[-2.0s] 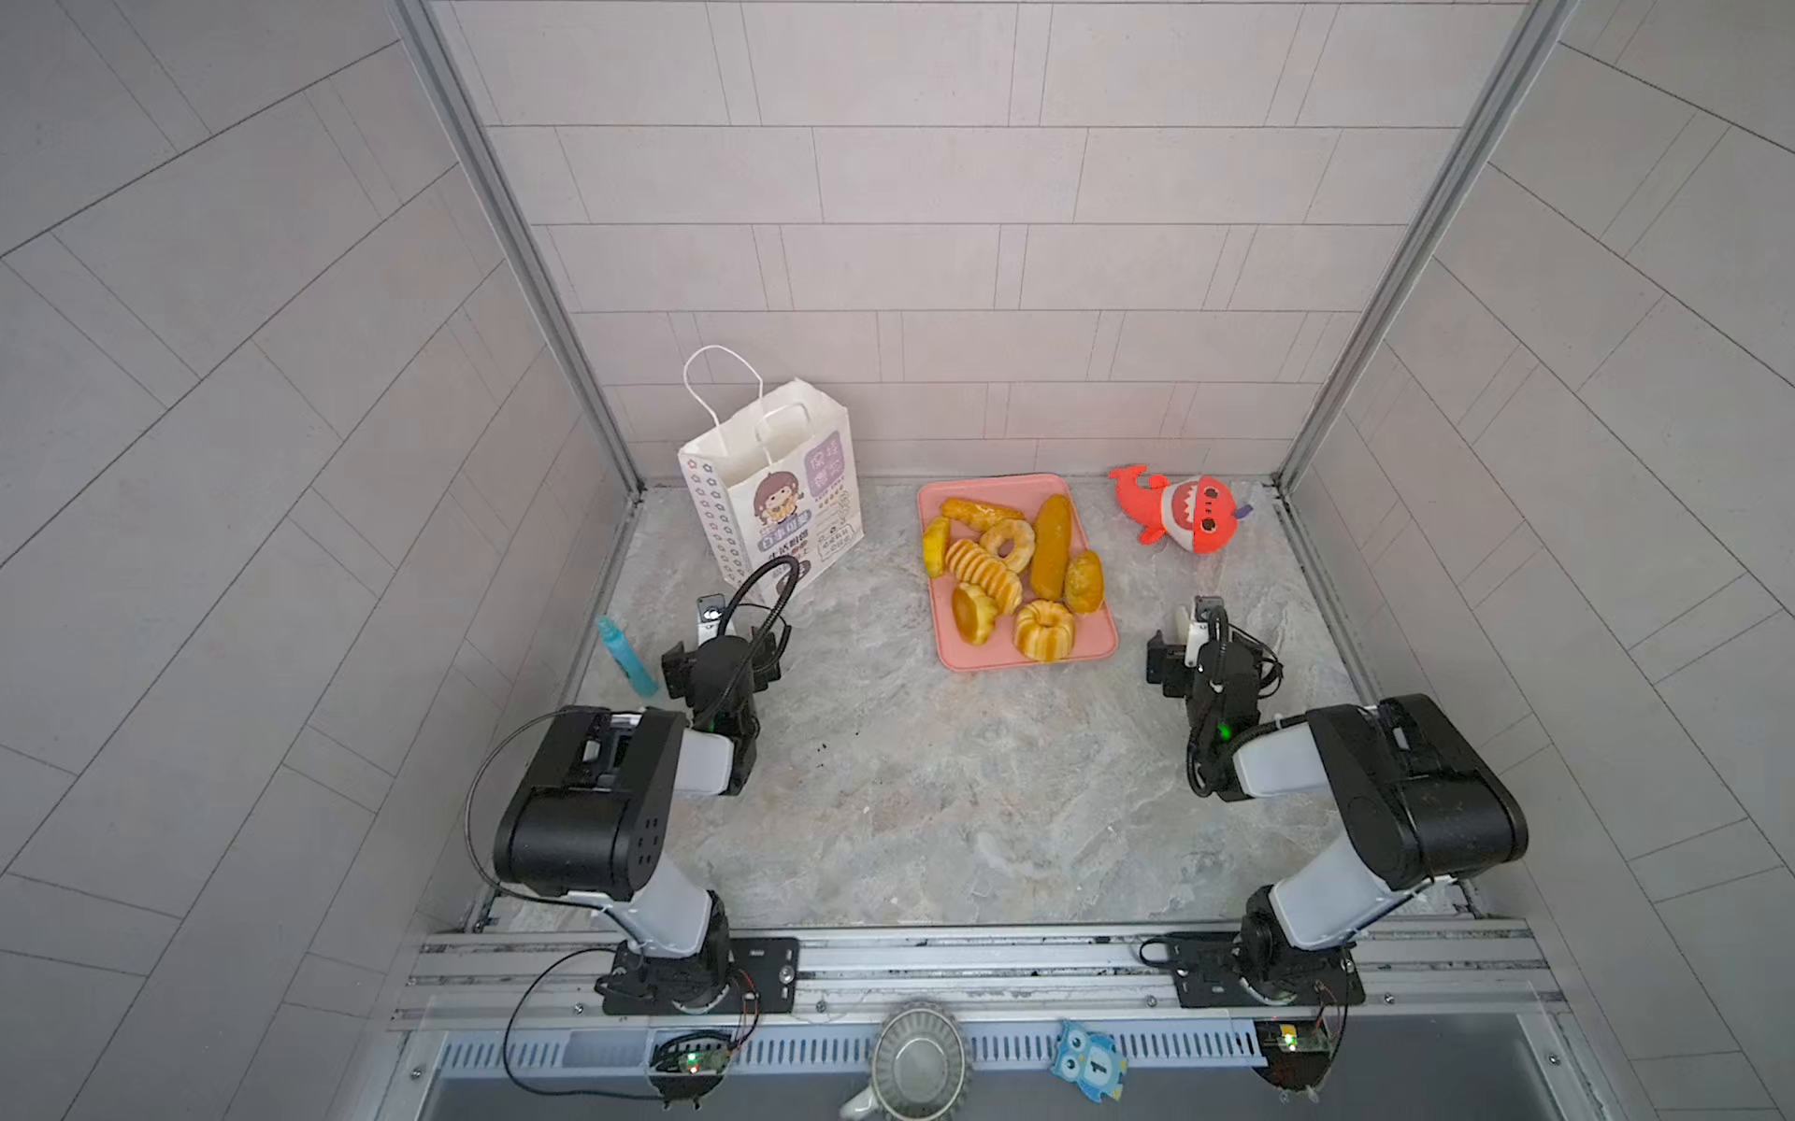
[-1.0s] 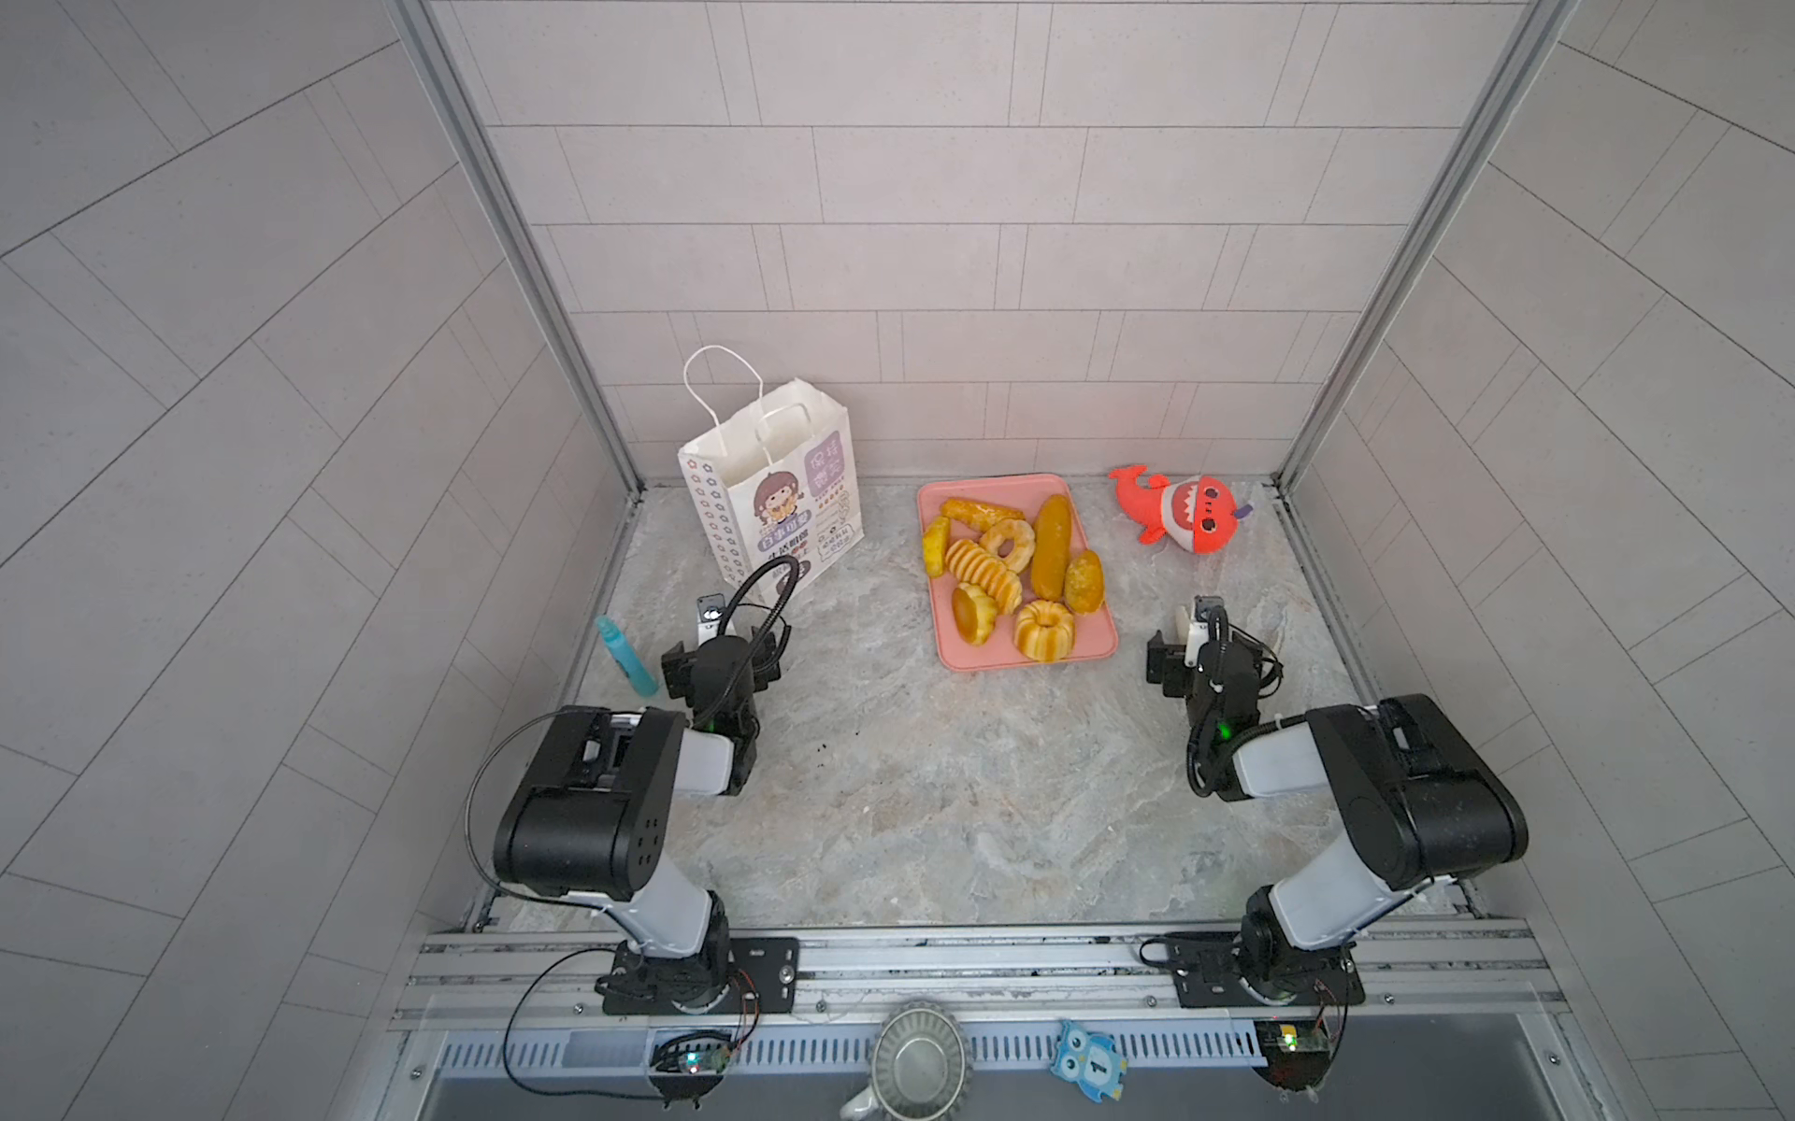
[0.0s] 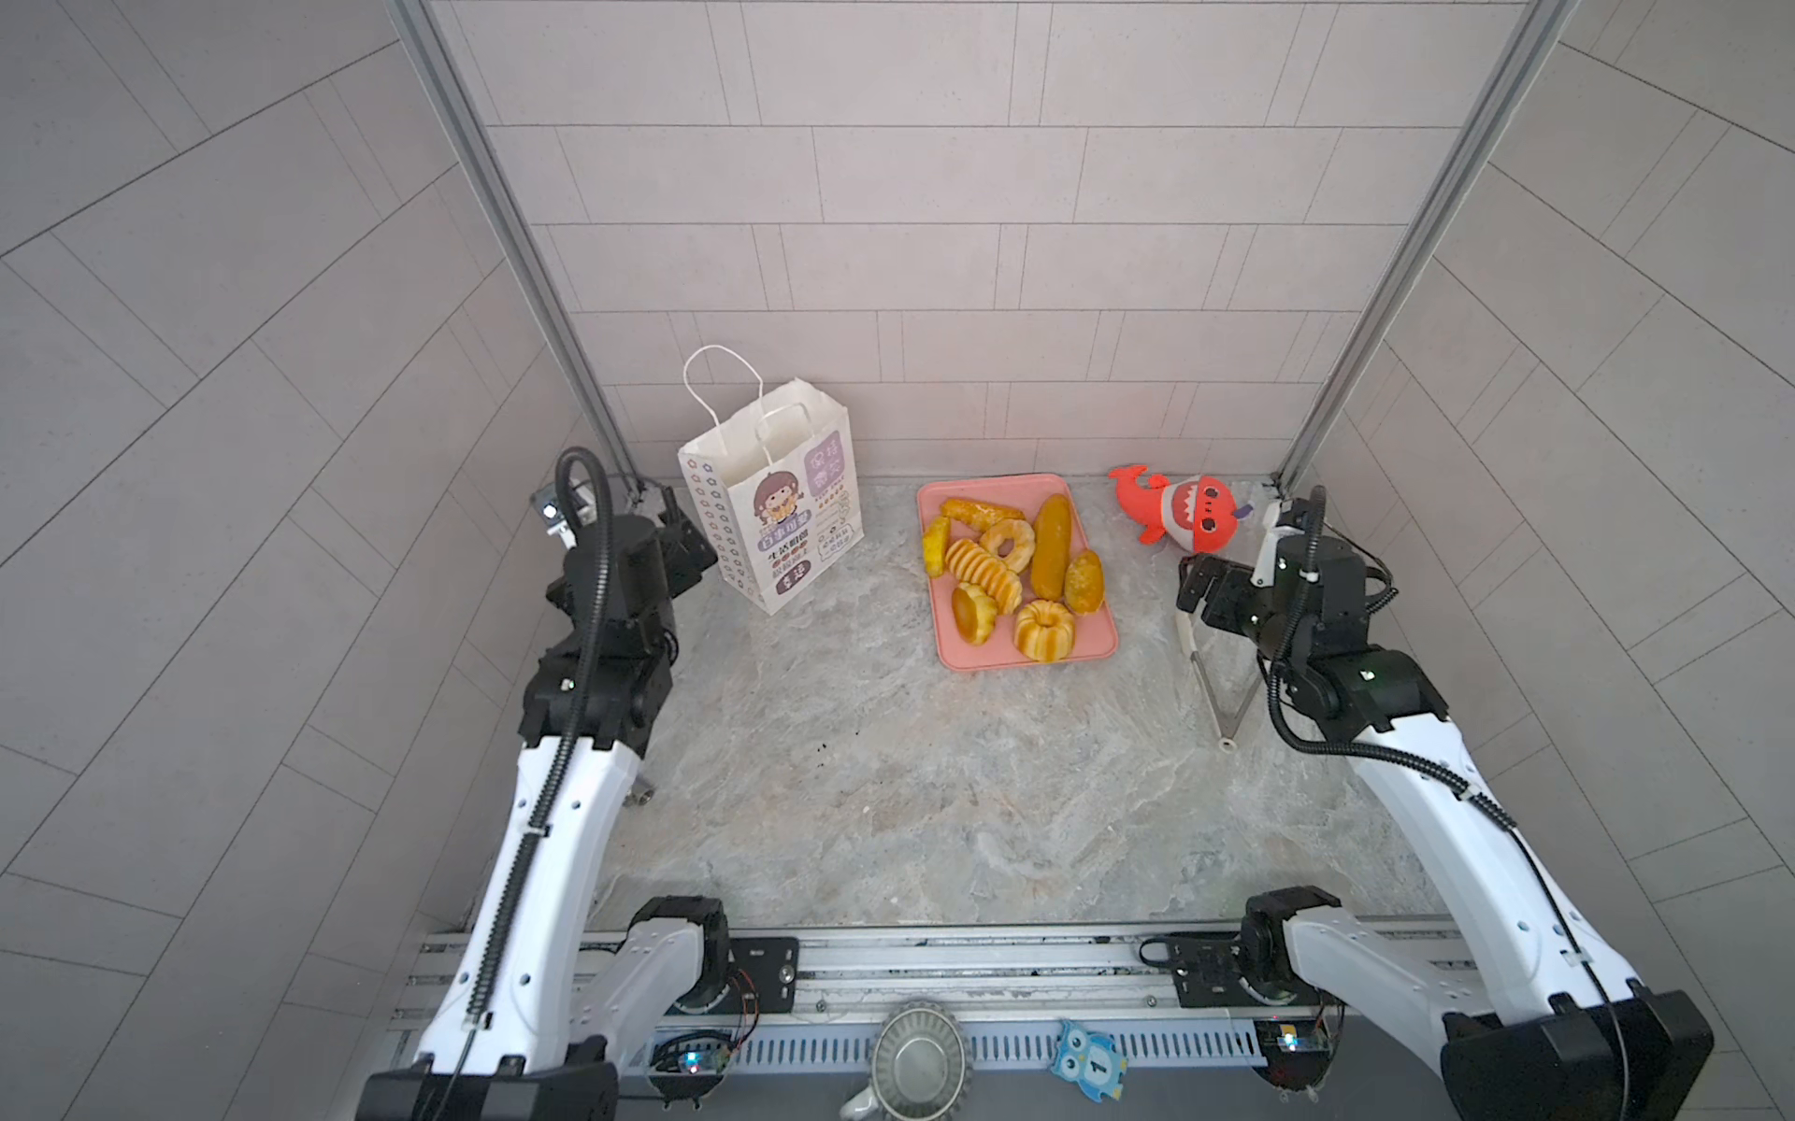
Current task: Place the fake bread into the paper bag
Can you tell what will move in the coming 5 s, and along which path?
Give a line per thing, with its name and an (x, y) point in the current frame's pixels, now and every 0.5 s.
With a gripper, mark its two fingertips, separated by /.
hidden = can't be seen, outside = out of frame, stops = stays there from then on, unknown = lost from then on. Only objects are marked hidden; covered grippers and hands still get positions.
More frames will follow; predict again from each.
white paper bag: (774, 496) (774, 496) (774, 496) (774, 496) (780, 493) (770, 486) (777, 536) (782, 587) (811, 606) (830, 619) (843, 624)
left gripper: (662, 493)/(707, 555) (680, 428)/(712, 476) (712, 420)/(726, 465) (732, 404)/(738, 448) (726, 429)/(729, 443) (725, 446)/(727, 460) (715, 507)/(718, 521) (707, 579)/(712, 593) (735, 600)/(740, 614) (756, 613)/(762, 627) (766, 595)/(785, 622)
right gripper: (1178, 600)/(1195, 558) (1165, 600)/(1205, 581) (1108, 603)/(1156, 589) (1083, 617)/(1127, 594) (1097, 608)/(1136, 586) (1141, 620)/(1163, 584) (1170, 634)/(1192, 601) (1158, 639)/(1180, 608) (1154, 637)/(1177, 608) (1156, 634)/(1179, 606) (1173, 633)/(1198, 604)

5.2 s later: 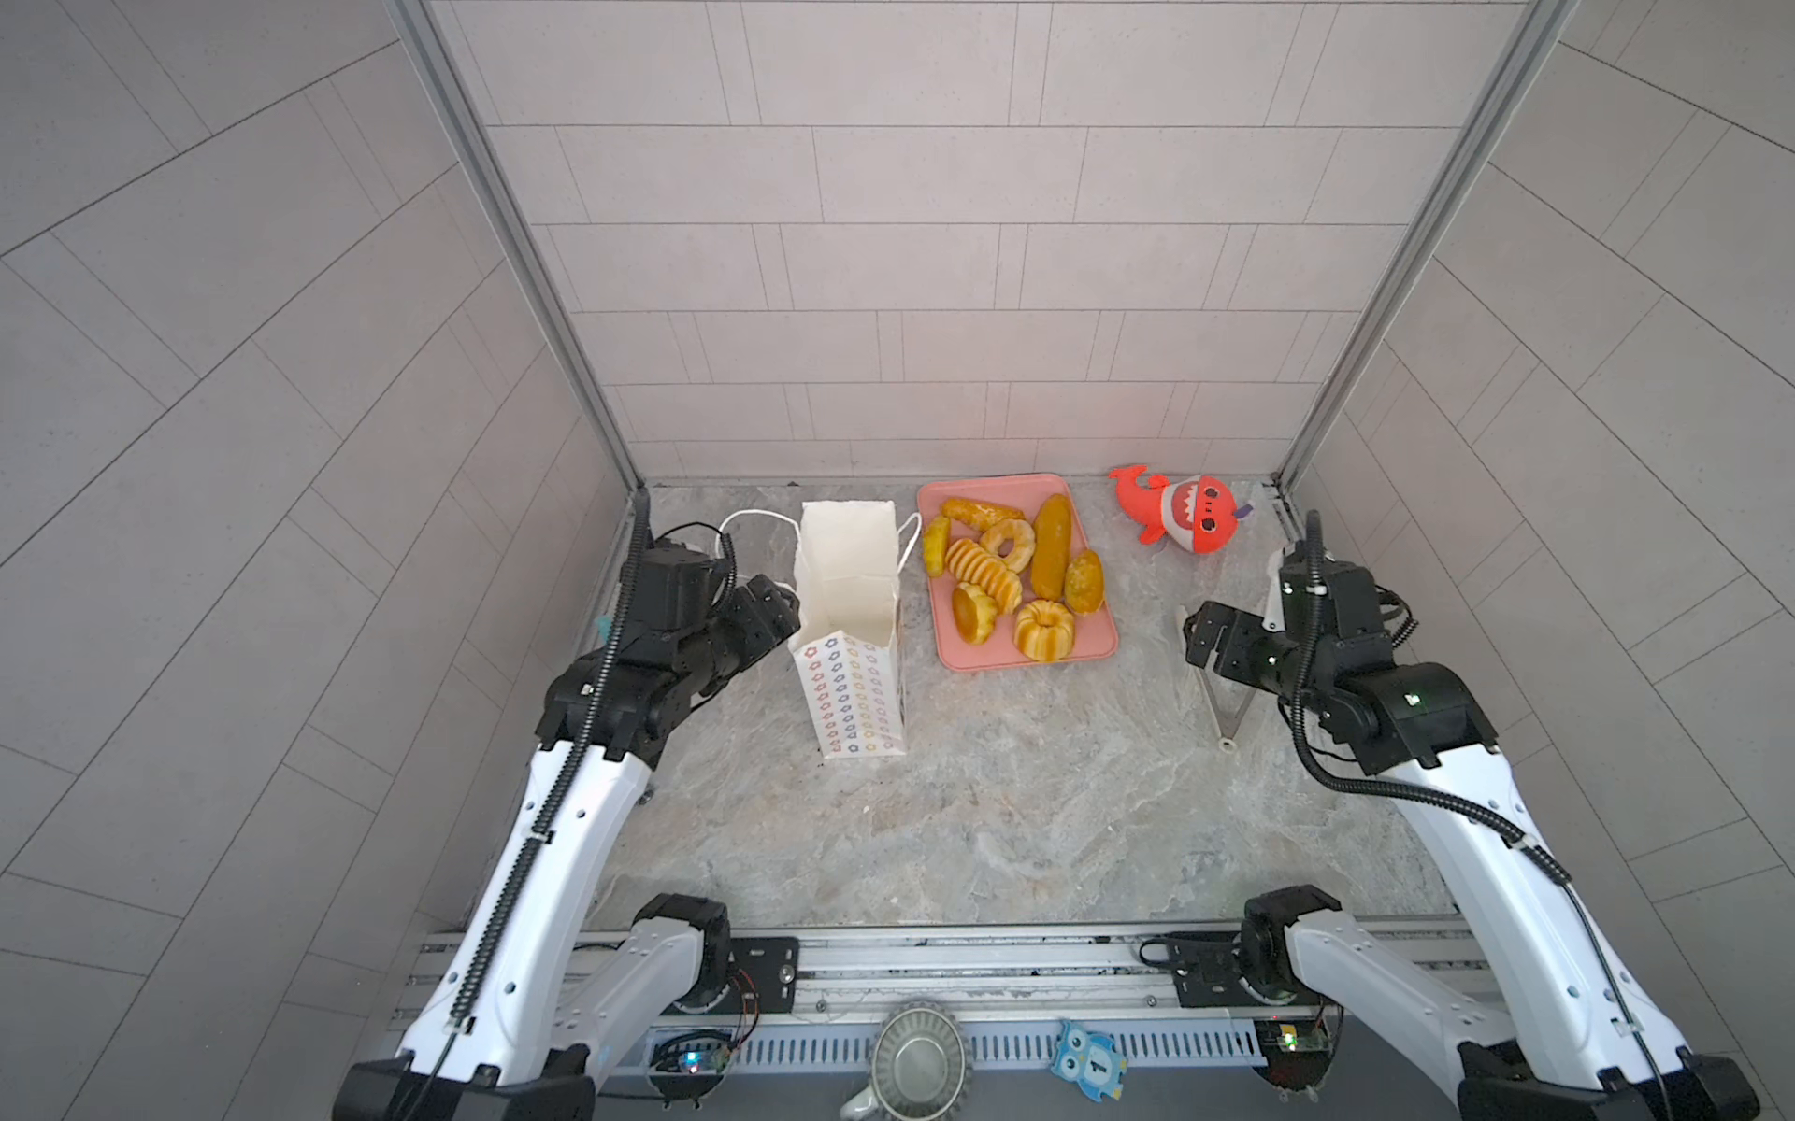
white-tipped metal tongs: (1226, 670) (1226, 670) (1226, 670) (1226, 670) (1226, 670) (1226, 670) (1222, 670) (1222, 665) (1239, 650) (1221, 624) (1173, 608)
left gripper: (768, 580)/(796, 617) (768, 558)/(802, 594) (748, 590)/(785, 607) (732, 618)/(772, 617) (731, 623)/(774, 619) (728, 625)/(773, 619) (725, 626)/(769, 620) (723, 629)/(765, 623) (718, 623)/(759, 617) (710, 596)/(748, 591) (707, 573)/(740, 570)
right gripper: (1184, 633)/(1209, 603) (1195, 639)/(1231, 611) (1199, 662)/(1236, 634) (1201, 684)/(1240, 659) (1191, 698)/(1243, 686) (1186, 699)/(1245, 691) (1189, 694)/(1241, 689) (1201, 688)/(1238, 686) (1218, 676)/(1254, 672) (1205, 656)/(1241, 647) (1166, 645)/(1202, 629)

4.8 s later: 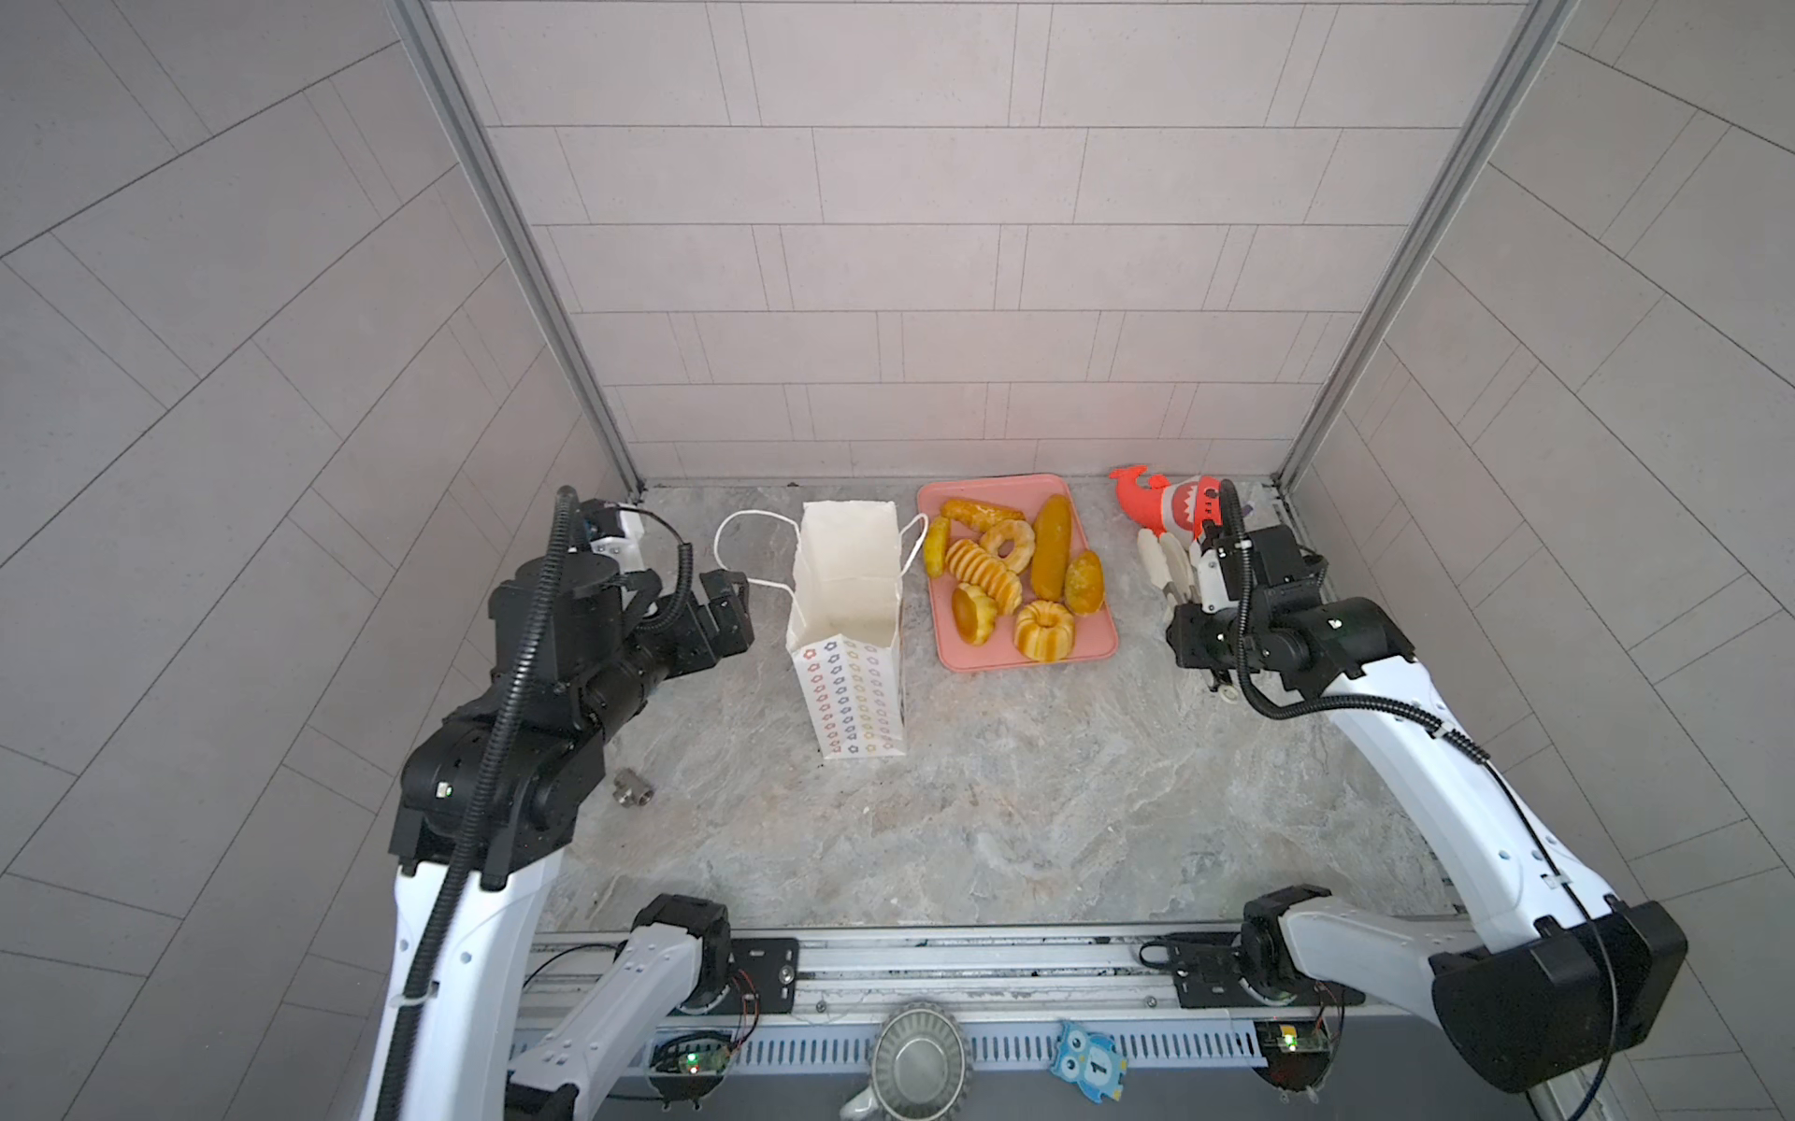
white-tipped metal tongs: (1189, 603) (1150, 617) (1125, 603) (1127, 600) (1113, 580) (1091, 566) (1097, 532) (1083, 527) stops
left gripper: (707, 577)/(743, 575) (707, 566)/(735, 563) (698, 532)/(729, 558) (704, 572)/(738, 586) (710, 583)/(743, 603) (724, 591)/(763, 617) stops
right gripper: (1178, 639)/(1214, 625) (1147, 653)/(1184, 636) (1119, 628)/(1158, 611) (1113, 619)/(1156, 603) (1105, 600)/(1147, 583) (1083, 580)/(1125, 566) (1088, 546)/(1127, 532) (1074, 538)/(1113, 527) stops

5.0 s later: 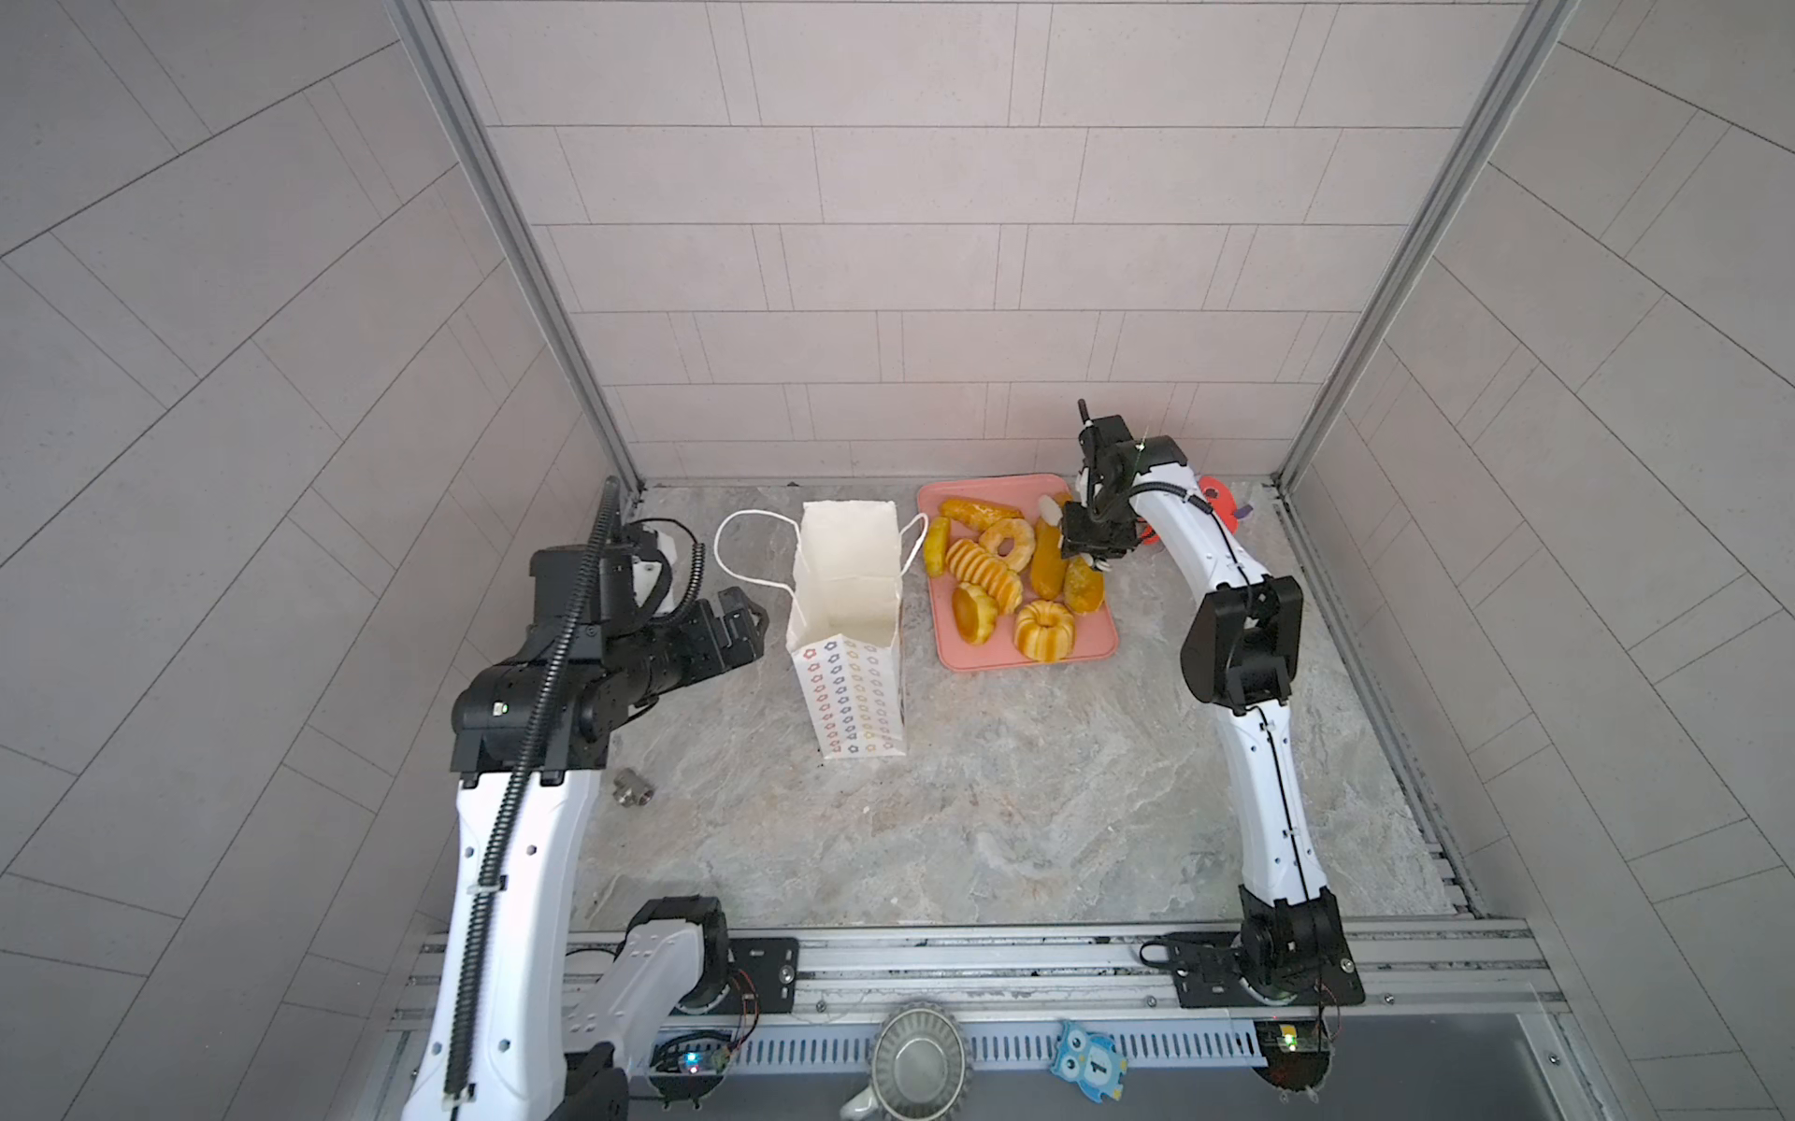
white-tipped metal tongs: (1080, 530) (1080, 530) (1094, 497) (1108, 472) (1111, 462) (1090, 456) (1020, 454) (939, 461) (907, 474) (885, 499) (876, 502)
long baguette: (1052, 546) (1052, 544) (1061, 513) (1070, 483) (1070, 462) (1037, 451) (957, 448) (879, 455) (853, 468) (834, 495) (830, 502)
left gripper: (726, 591)/(766, 617) (726, 591)/(766, 617) (733, 587)/(775, 614) (768, 580)/(799, 612) (787, 592)/(798, 611) stops
right gripper: (1071, 541)/(1102, 530) (1071, 541)/(1102, 530) (1083, 511)/(1114, 499) (1098, 495)/(1129, 482) (1103, 499)/(1136, 483) (1075, 499)/(1116, 483) (1006, 503)/(1055, 489) (927, 520)/(978, 506) (898, 531)/(944, 515) (879, 550)/(922, 534) (873, 553)/(915, 536)

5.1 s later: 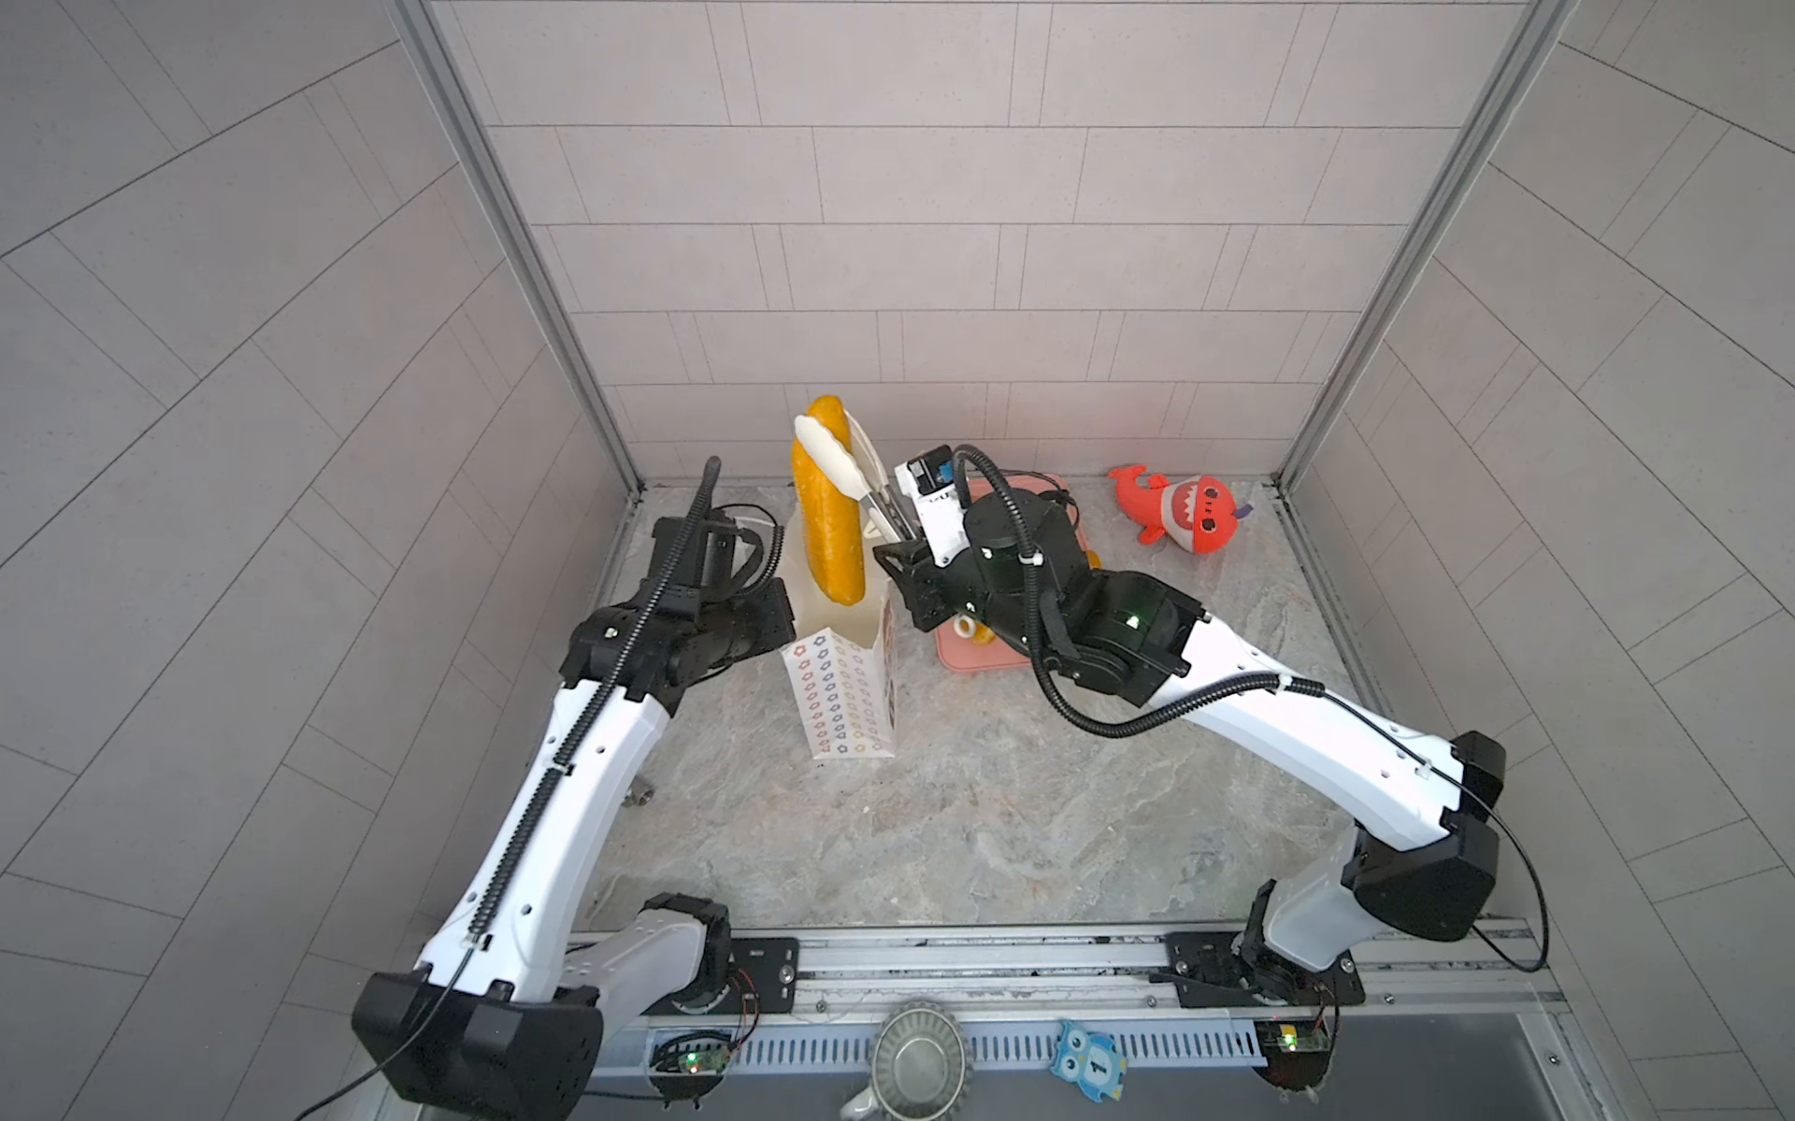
white-tipped metal tongs: (875, 502) (873, 484) (863, 496) (860, 514) (868, 543) (877, 557) (881, 560) (909, 533) (1013, 484) (1117, 527) (1118, 594)
long baguette: (830, 502) (826, 479) (819, 494) (821, 514) (833, 545) (841, 564) (843, 575) (853, 609) stops
right gripper: (872, 552)/(914, 535) (871, 537)/(914, 522) (863, 546)/(903, 530) (863, 563)/(902, 546) (875, 588)/(910, 568) (883, 602)/(920, 580) (884, 607)/(926, 579) (909, 584)/(958, 558) (995, 542)/(1056, 523) (1106, 569)/(1154, 552) (1109, 621)/(1156, 601)

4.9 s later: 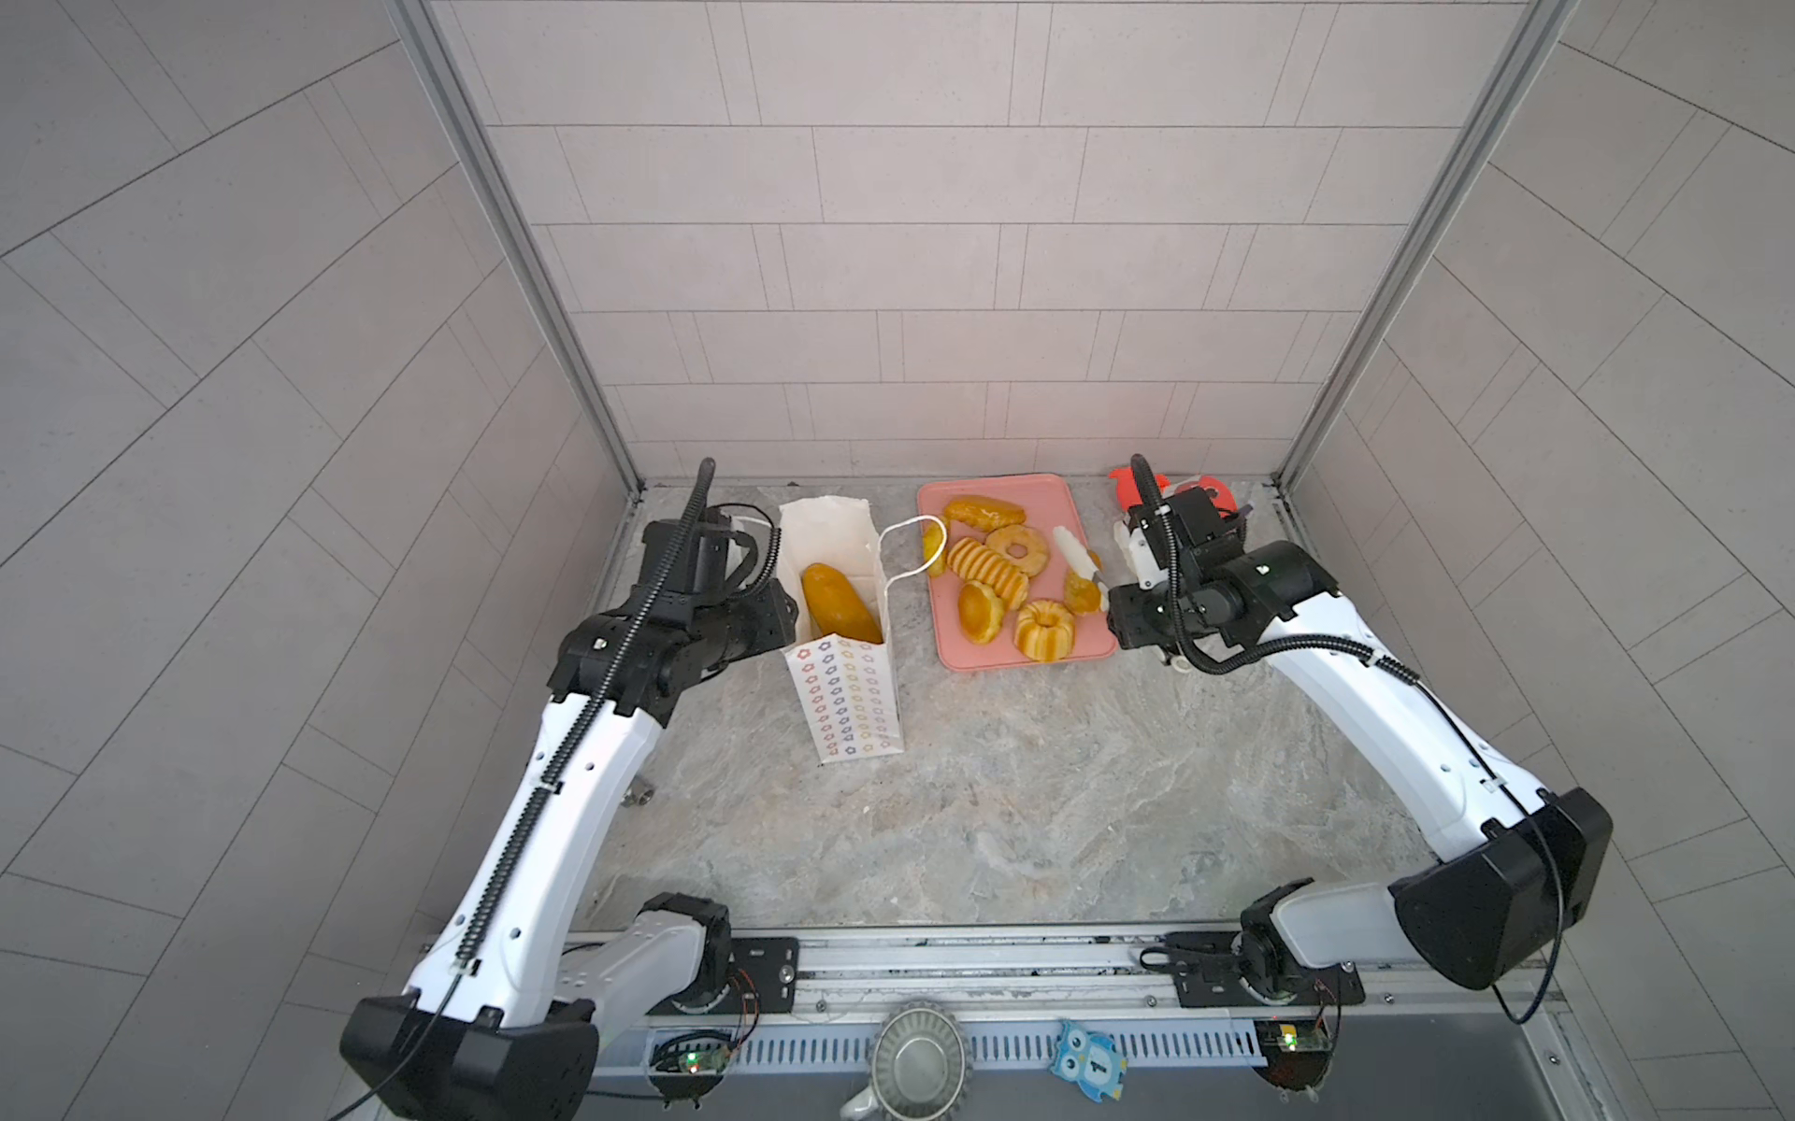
white-tipped metal tongs: (1119, 586) (1112, 628) (1101, 658) (1090, 663) (1077, 659) (1068, 656) (1068, 654) (1071, 650) (1085, 638) (1099, 625) (1108, 591)
round fluted bun: (1043, 631) (1043, 631) (1043, 631) (1043, 631) (1043, 631) (1042, 631) (1042, 628) (1043, 622) (1055, 603) (1063, 586) (1069, 541)
right gripper: (1111, 614)/(1158, 594) (1104, 649)/(1147, 627) (1093, 675)/(1135, 650) (1083, 678)/(1125, 653) (1073, 673)/(1113, 648) (1065, 670)/(1101, 648) (1065, 668)/(1099, 648) (1069, 664)/(1102, 645) (1083, 655)/(1116, 635) (1094, 645)/(1130, 625) (1105, 622)/(1141, 603)

